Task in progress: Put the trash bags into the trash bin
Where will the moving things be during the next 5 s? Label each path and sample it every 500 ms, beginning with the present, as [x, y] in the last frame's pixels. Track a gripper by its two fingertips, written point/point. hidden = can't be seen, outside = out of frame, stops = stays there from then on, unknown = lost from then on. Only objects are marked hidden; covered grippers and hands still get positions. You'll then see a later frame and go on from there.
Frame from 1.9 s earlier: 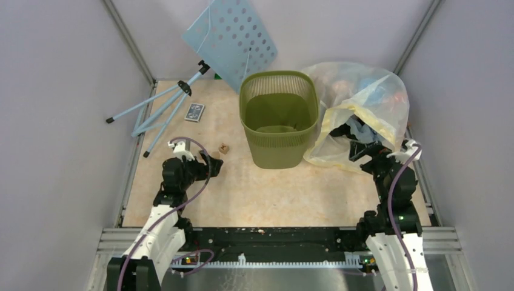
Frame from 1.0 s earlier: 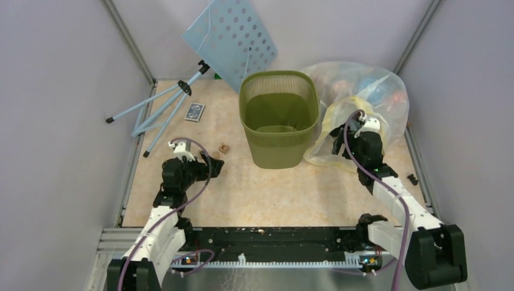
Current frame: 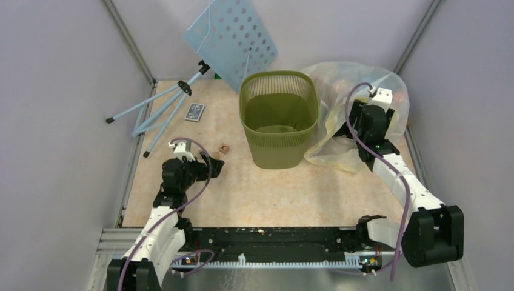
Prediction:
light blue plastic bag: hidden hidden hidden hidden [290, 170] [302, 164] [290, 178] [279, 175] [268, 170] [270, 170] [276, 175]
green trash bin: [279, 119] [279, 119] [279, 119] [279, 119] [279, 119] [292, 102] stops
robot's left gripper: [206, 164]/[222, 161] [206, 164]/[223, 161] [206, 164]/[223, 161] [215, 162]/[230, 163] [242, 163]/[256, 166] [261, 134]/[276, 135] [241, 154]/[255, 158] [233, 174]/[248, 177] [239, 173]/[253, 175] [246, 165]/[263, 164] [250, 163]/[250, 163]
robot's right gripper: [357, 114]/[377, 118] [351, 119]/[371, 123] [354, 132]/[354, 132] [303, 160]/[303, 160] [295, 149]/[295, 149] [301, 152]/[301, 152] [283, 171]/[283, 170] [272, 161]/[285, 157] [287, 174]/[297, 171] [290, 173]/[301, 173] [307, 193]/[308, 193]

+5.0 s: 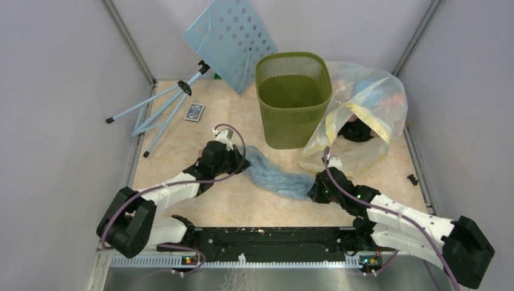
light blue plastic bag: [276, 175] [269, 171] [273, 188] [270, 183] [269, 171] [277, 167] [273, 169] [263, 176] [257, 181] [256, 186] [258, 189]
robot's left gripper: [250, 163]/[250, 163] [255, 158]/[255, 158] [257, 171]/[257, 171] [255, 172]/[255, 172] [242, 162]/[242, 162] [222, 161]/[222, 161] [218, 163]/[234, 162] [241, 144]/[257, 152] [266, 136]/[274, 150] [271, 163]/[271, 163] [265, 192]/[265, 192]
robot's right gripper: [308, 193]/[309, 193] [301, 180]/[309, 176] [274, 178]/[282, 172] [272, 177]/[277, 175] [298, 165]/[298, 165] [343, 153]/[343, 153] [321, 151]/[321, 151] [298, 160]/[298, 160] [289, 162]/[289, 162] [284, 166]/[286, 163] [287, 158]/[298, 153]

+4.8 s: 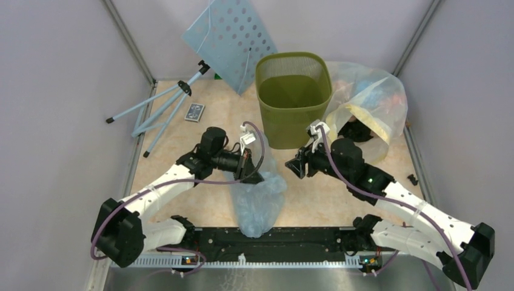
light blue plastic bag: [257, 190] [259, 188] [263, 187] [267, 186] [271, 182] [278, 176] [279, 167] [267, 173] [265, 185] [264, 191] [269, 190]
robot's left gripper: [265, 182]/[265, 182] [269, 199]/[269, 199] [278, 213]/[278, 213] [282, 217]/[282, 217] [283, 222]/[283, 222] [280, 204]/[280, 204] [247, 129]/[247, 129] [262, 130]/[262, 130] [271, 172]/[271, 172] [279, 167]/[279, 167] [292, 142]/[292, 142]
robot's right gripper: [286, 162]/[295, 155] [277, 161]/[291, 155] [269, 158]/[283, 155] [284, 143]/[300, 140] [281, 142]/[294, 139] [311, 134]/[311, 134] [331, 147]/[331, 147] [313, 170]/[324, 169] [299, 164]/[300, 164] [265, 186]/[265, 185] [262, 200]/[262, 200]

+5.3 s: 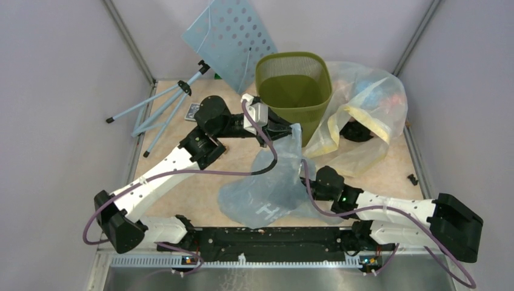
light blue plastic bag: [274, 187] [280, 179] [284, 155] [287, 157] [288, 161] [286, 168] [283, 176] [283, 177] [281, 178] [278, 181] [280, 182]
robot's left gripper: [302, 129]/[302, 129] [318, 124]/[318, 124] [328, 81]/[328, 81] [314, 114]/[314, 114] [311, 92]/[311, 92] [297, 94]/[313, 109] [265, 113]/[281, 126] [239, 132]/[255, 142] [236, 177]/[241, 176] [229, 183]/[239, 177] [235, 184]/[239, 182]
robot's right gripper: [263, 198]/[263, 198] [260, 197]/[260, 197] [266, 195]/[266, 195] [282, 180]/[282, 180] [285, 182]/[285, 182] [289, 187]/[289, 187] [284, 195]/[284, 195] [281, 191]/[281, 191] [278, 193]/[278, 193] [272, 194]/[272, 194] [270, 196]/[270, 196]

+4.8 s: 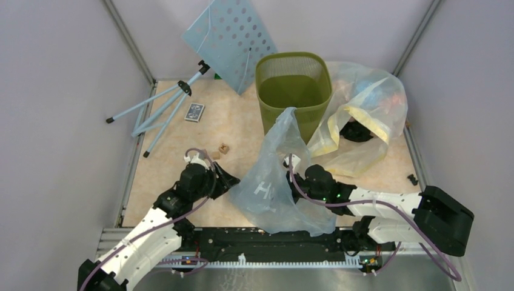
light blue plastic bag: [278, 182] [283, 182] [275, 180] [262, 169] [267, 172] [275, 179] [276, 186] [275, 190] [275, 191] [278, 188] [281, 187]
robot's left gripper: [230, 187]/[239, 180] [241, 178]/[241, 178] [245, 167]/[245, 167] [235, 132]/[235, 132] [232, 140]/[232, 140] [238, 155]/[238, 155] [247, 152]/[247, 152] [252, 154]/[252, 154] [249, 153]/[251, 151] [230, 156]/[237, 152] [227, 170]/[237, 161]
robot's right gripper: [271, 195]/[271, 195] [259, 191]/[259, 191] [251, 205]/[251, 205] [259, 206]/[259, 206] [276, 186]/[280, 181] [310, 162]/[321, 157] [273, 163]/[285, 149] [253, 173]/[264, 159] [257, 162]/[257, 162] [264, 156]/[265, 156] [264, 158]/[264, 158]

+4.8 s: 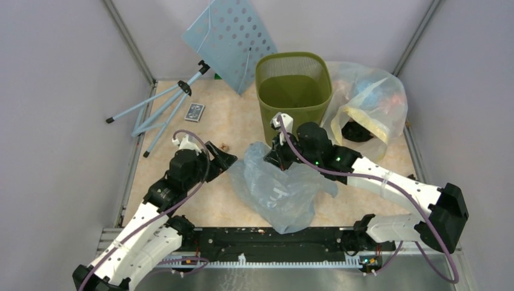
light blue plastic bag: [280, 187] [281, 187] [283, 183] [284, 181] [284, 181] [283, 179] [283, 179] [285, 177] [290, 157] [303, 100] [307, 98]
robot's left gripper: [223, 166]/[235, 157] [237, 171]/[237, 171] [232, 184]/[232, 184] [225, 184]/[236, 175] [240, 157]/[253, 162] [212, 169]/[230, 163] [229, 151]/[244, 161] [250, 153]/[256, 160] [268, 135]/[268, 135] [300, 49]/[300, 49] [306, 42]/[306, 42]
robot's right gripper: [264, 157]/[264, 157] [265, 158]/[265, 158] [281, 136]/[281, 136] [281, 137]/[281, 137] [280, 140]/[280, 140] [286, 136]/[286, 136] [285, 137]/[285, 137] [284, 136]/[284, 136] [295, 116]/[295, 116] [339, 51]/[339, 51] [316, 54]/[316, 54]

